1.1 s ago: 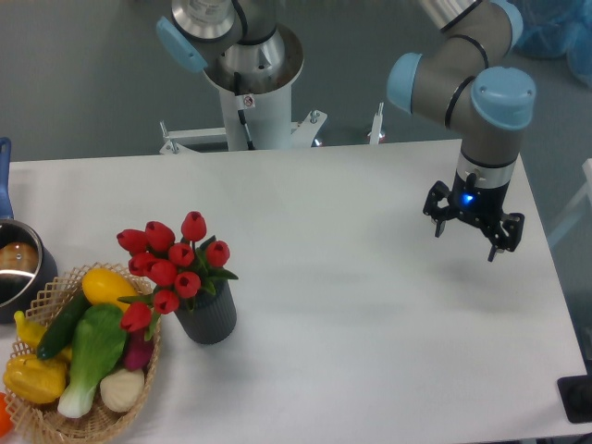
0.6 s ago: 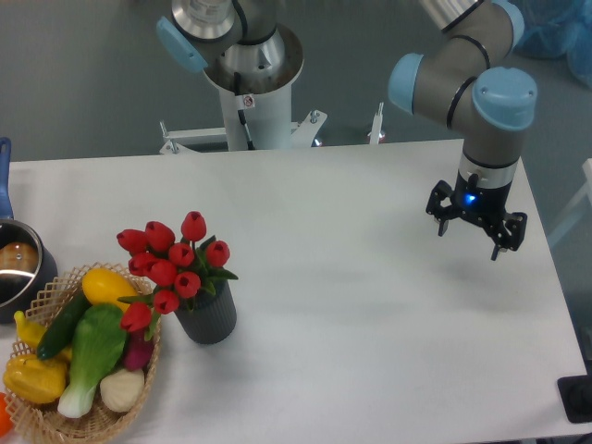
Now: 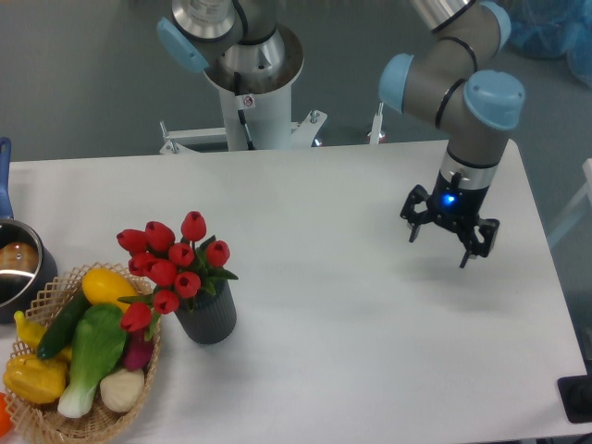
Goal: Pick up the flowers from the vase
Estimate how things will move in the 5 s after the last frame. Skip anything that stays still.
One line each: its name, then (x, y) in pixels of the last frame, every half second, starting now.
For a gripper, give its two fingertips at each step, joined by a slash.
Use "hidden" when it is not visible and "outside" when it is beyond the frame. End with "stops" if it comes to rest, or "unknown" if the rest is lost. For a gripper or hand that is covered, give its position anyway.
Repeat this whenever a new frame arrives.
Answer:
red tulip bouquet: (174, 270) (174, 270) (174, 270) (174, 270) (174, 270) (174, 271) (175, 274) (182, 281) (188, 272) (203, 250) (224, 222)
gripper: (454, 266)/(408, 243) (405, 281)/(360, 256) (330, 288)/(287, 254) (297, 280)/(254, 242) (252, 283)/(213, 238) (224, 288)/(189, 241) (193, 270)/(192, 270) (198, 270)/(198, 270) (198, 256)/(198, 256) (206, 236)/(206, 236) (224, 213)/(224, 213)

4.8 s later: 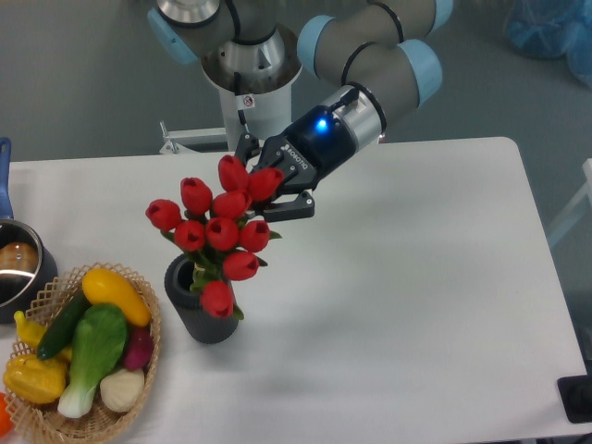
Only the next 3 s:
red tulip bouquet: (217, 231) (237, 203) (262, 179) (304, 175) (354, 223) (390, 245) (425, 267)
gripper: (219, 217)/(219, 217) (238, 194)/(238, 194) (254, 170)/(254, 170) (294, 163)/(294, 163) (344, 212)/(344, 212) (392, 241)/(391, 241) (416, 245)/(416, 245)

